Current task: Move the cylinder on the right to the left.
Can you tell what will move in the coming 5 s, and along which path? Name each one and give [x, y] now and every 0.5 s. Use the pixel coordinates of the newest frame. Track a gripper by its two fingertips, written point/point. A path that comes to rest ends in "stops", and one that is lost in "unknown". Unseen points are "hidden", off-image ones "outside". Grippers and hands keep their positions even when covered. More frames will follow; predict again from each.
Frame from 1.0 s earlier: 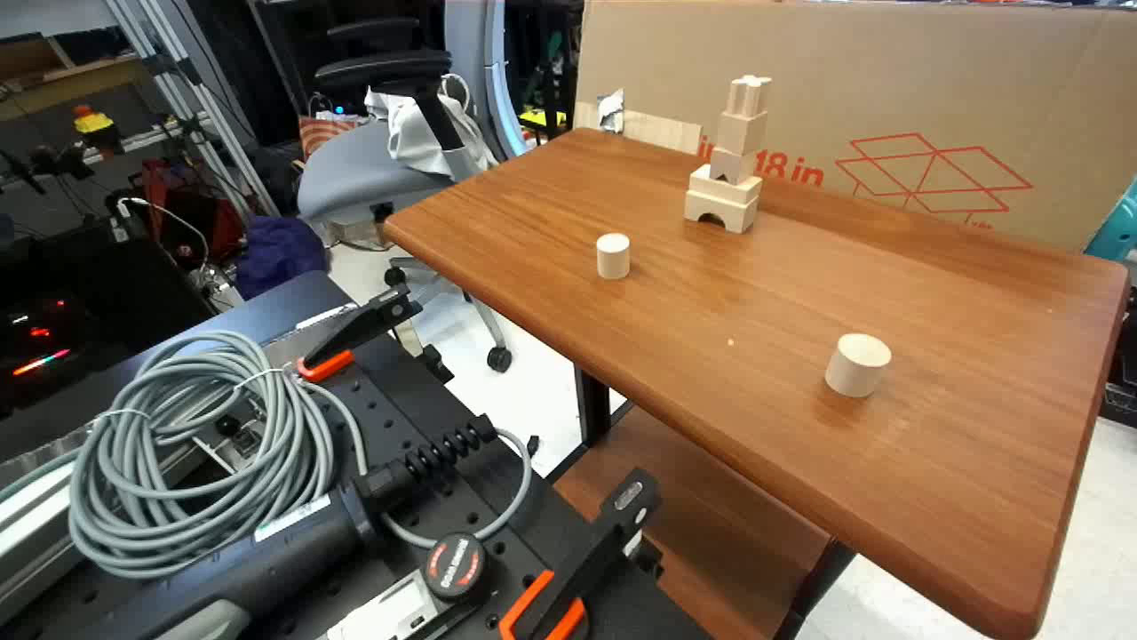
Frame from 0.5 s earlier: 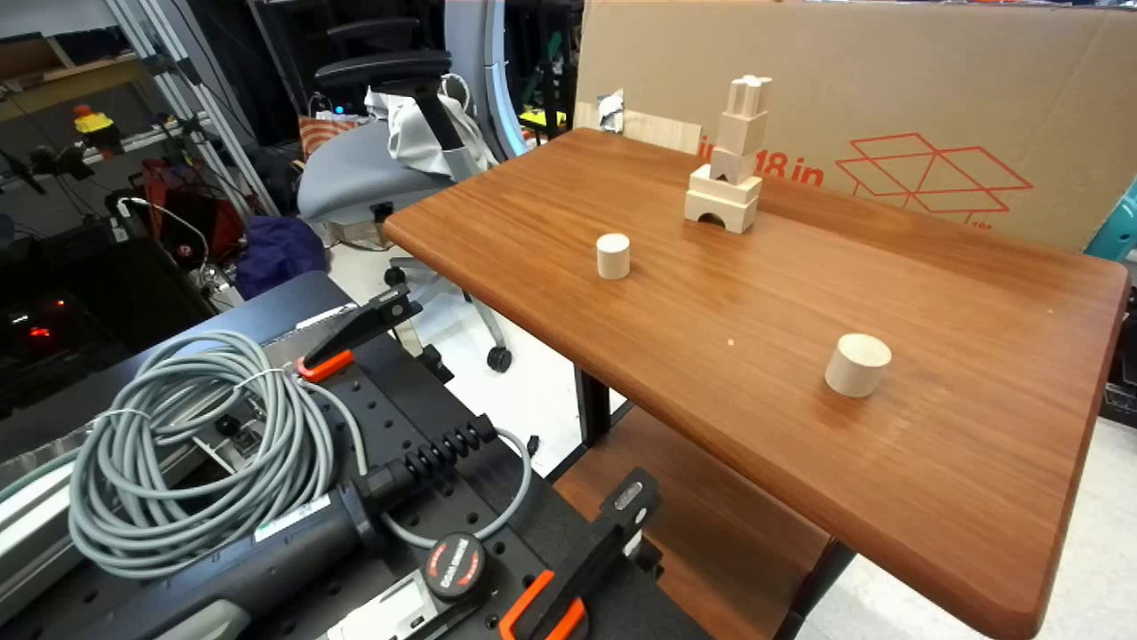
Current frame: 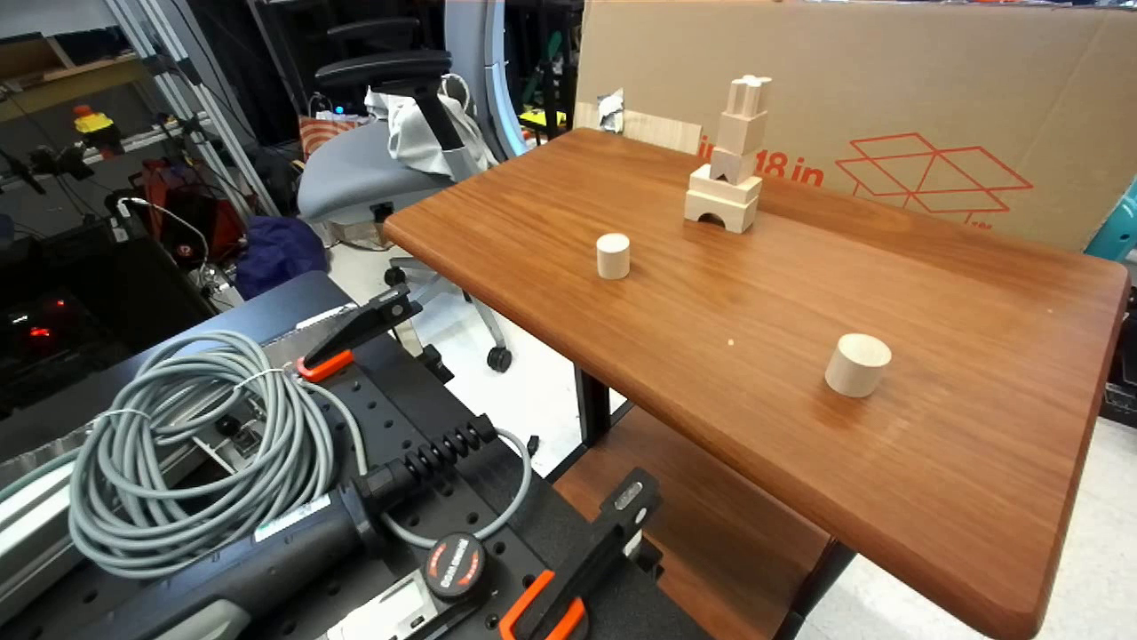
wooden cylinder: [858, 364] [858, 364] [858, 364] [858, 364] [858, 364] [858, 364] [858, 364] [854, 350] [849, 330] [844, 311] [780, 294]
gripper: outside outside outside outside [1076, 232]/[844, 182] [1006, 320]/[824, 263] [961, 356]/[804, 299] [963, 395]/[811, 342] [912, 401]/[850, 381] [876, 340]/[823, 329] [772, 295]/[728, 287]

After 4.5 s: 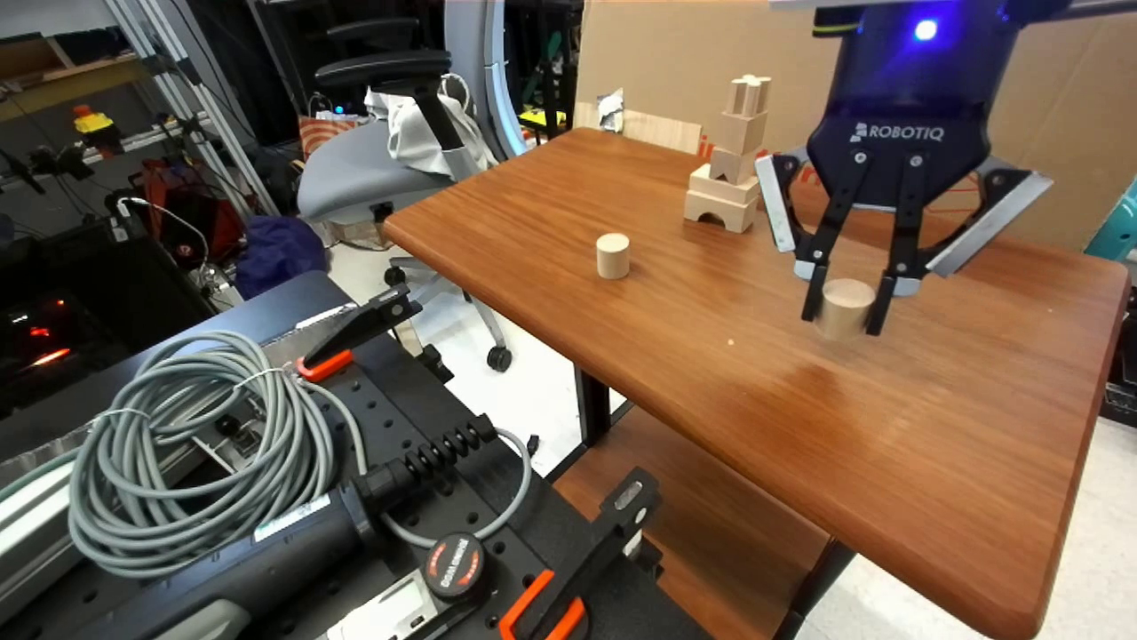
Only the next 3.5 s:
wooden cylinder: [844, 309] [775, 293] [713, 279] [693, 279] [687, 284] stops
gripper: [868, 334]/[815, 323] [769, 294]/[725, 286] [731, 298]/[688, 289] [711, 296]/[671, 287] [704, 299]/[665, 291] [713, 301]/[658, 290] [749, 285]/[640, 265] [824, 150]/[687, 131]

